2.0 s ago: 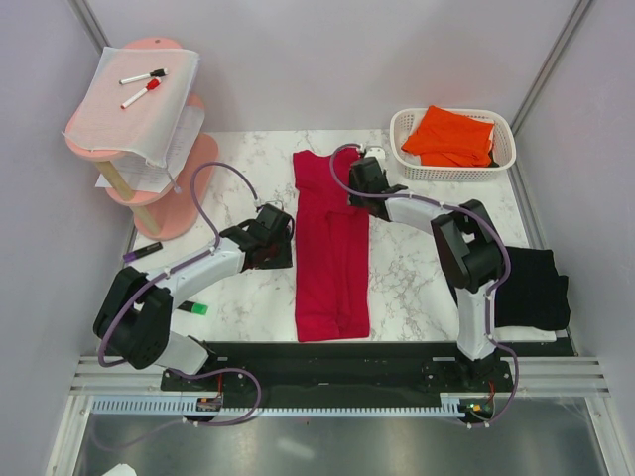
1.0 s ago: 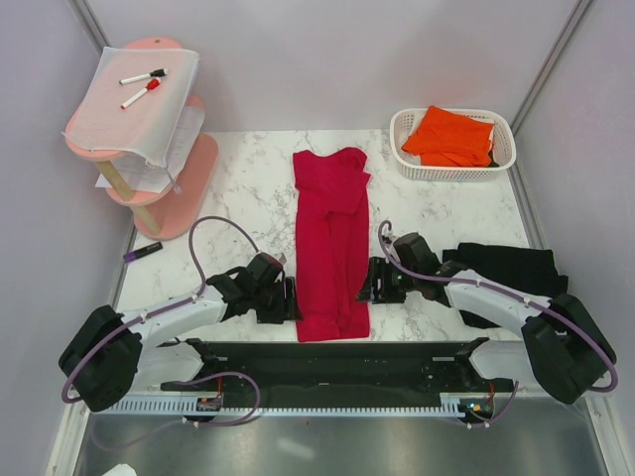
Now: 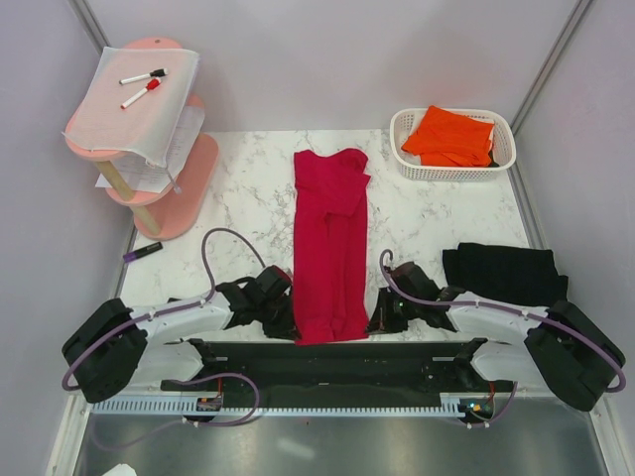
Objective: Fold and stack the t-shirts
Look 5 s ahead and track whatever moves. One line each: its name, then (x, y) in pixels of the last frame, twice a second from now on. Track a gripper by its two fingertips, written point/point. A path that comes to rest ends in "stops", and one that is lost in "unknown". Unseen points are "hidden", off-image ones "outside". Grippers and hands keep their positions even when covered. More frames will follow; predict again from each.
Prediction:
crimson t-shirt: (330, 245) (329, 242) (330, 221) (329, 214) (330, 208) (330, 208) (330, 208) (330, 213) (330, 226) (331, 224) (334, 214)
robot's left gripper: (299, 337)/(299, 337) (297, 323)/(297, 323) (308, 269)/(308, 269) (299, 236)/(299, 236) (298, 212)/(313, 210) (272, 234)/(298, 232) (285, 252)/(301, 249) (297, 260)/(297, 260) (292, 274)/(292, 274) (285, 254)/(285, 254) (300, 205)/(300, 205)
robot's right gripper: (365, 332)/(365, 332) (366, 326)/(366, 326) (349, 263)/(349, 263) (356, 232)/(356, 232) (355, 208)/(361, 209) (359, 198)/(387, 205) (354, 251)/(373, 259) (354, 260)/(355, 260) (350, 276)/(350, 276) (352, 275)/(352, 275) (358, 225)/(358, 225)

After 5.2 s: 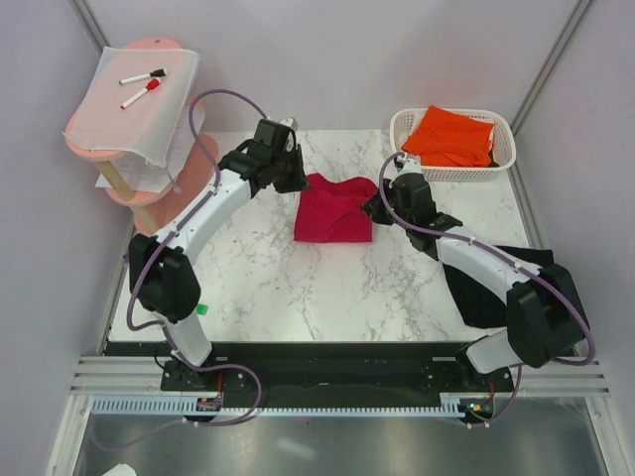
crimson t-shirt: (335, 209) (336, 203) (340, 197) (341, 197) (343, 198) (343, 200) (341, 200) (340, 200) (336, 201) (365, 225) (396, 246)
robot's left gripper: (309, 187)/(309, 187) (312, 166)/(312, 166) (287, 181)/(314, 174) (307, 188)/(334, 182) (314, 213)/(339, 206) (307, 215)/(334, 209) (287, 236)/(316, 232) (279, 239)/(308, 236) stops
robot's right gripper: (363, 206)/(363, 206) (363, 181)/(363, 181) (360, 157)/(386, 164) (350, 150)/(350, 150) (354, 164)/(354, 164) (360, 158)/(368, 161) (370, 214)/(392, 225) (358, 205)/(375, 217) (363, 213)/(363, 213) (402, 227)/(402, 227) (429, 271)/(429, 271)

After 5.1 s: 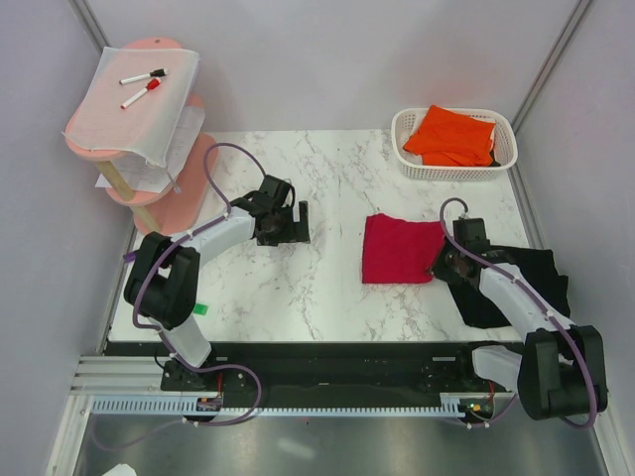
crimson t-shirt: (401, 250) (401, 252) (400, 252) (394, 251) (359, 246) (344, 245) (331, 246) (323, 246) (323, 246) (321, 246) (334, 236)
black folded t-shirt: (507, 286) (507, 286) (507, 286) (507, 286) (505, 283) (480, 264) (451, 242) (433, 229) stops
robot's left gripper: (279, 243)/(308, 241) (290, 244)/(319, 242) (376, 242)/(402, 249) (376, 248)/(402, 252) (334, 241)/(361, 240) (320, 243)/(347, 240) (304, 242)/(332, 237) (297, 240)/(326, 236) (291, 251)/(320, 248) (291, 260)/(320, 258) (281, 256)/(312, 254)
robot's right gripper: (427, 273)/(427, 273) (410, 272)/(435, 285) (436, 249)/(466, 264) (451, 255)/(481, 272) (449, 263)/(475, 276) (449, 245)/(450, 245) (401, 225)/(403, 225) (369, 205)/(394, 212) (359, 241)/(380, 251) (340, 241)/(358, 251) (334, 249)/(335, 249)

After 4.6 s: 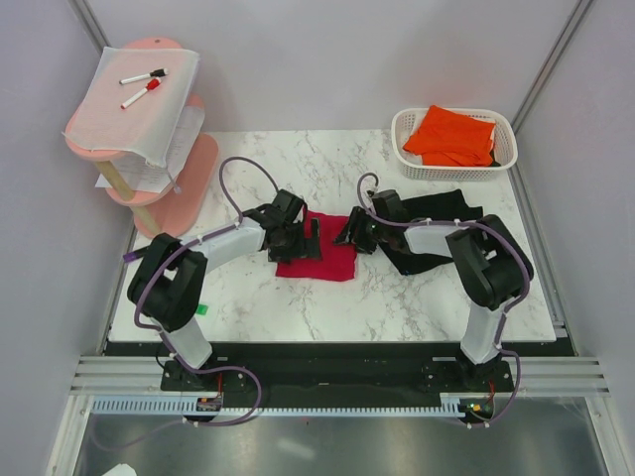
crimson t-shirt: (319, 246) (340, 232) (371, 226) (398, 224) (417, 224) (425, 228) (433, 229) (435, 229) (437, 229) (437, 229) (474, 232)
black folded t-shirt: (433, 229) (433, 229) (433, 229) (433, 229) (433, 229) (433, 229) (435, 229) (435, 229) (435, 229) (436, 229) (475, 233)
robot's left gripper: (290, 260)/(320, 258) (270, 240)/(301, 237) (257, 238)/(289, 233) (258, 241)/(289, 236) (260, 244)/(291, 239) (261, 245)/(291, 240) (268, 247)/(299, 244) (292, 245)/(323, 245) stops
robot's right gripper: (333, 244)/(344, 249) (340, 239)/(341, 239) (382, 216)/(384, 216) (413, 216)/(418, 215) (435, 209)/(440, 209) (448, 220)/(454, 219) (454, 206)/(483, 201) (400, 228)/(432, 227) (364, 238)/(391, 237) (356, 233)/(384, 231) (407, 229)/(437, 234)

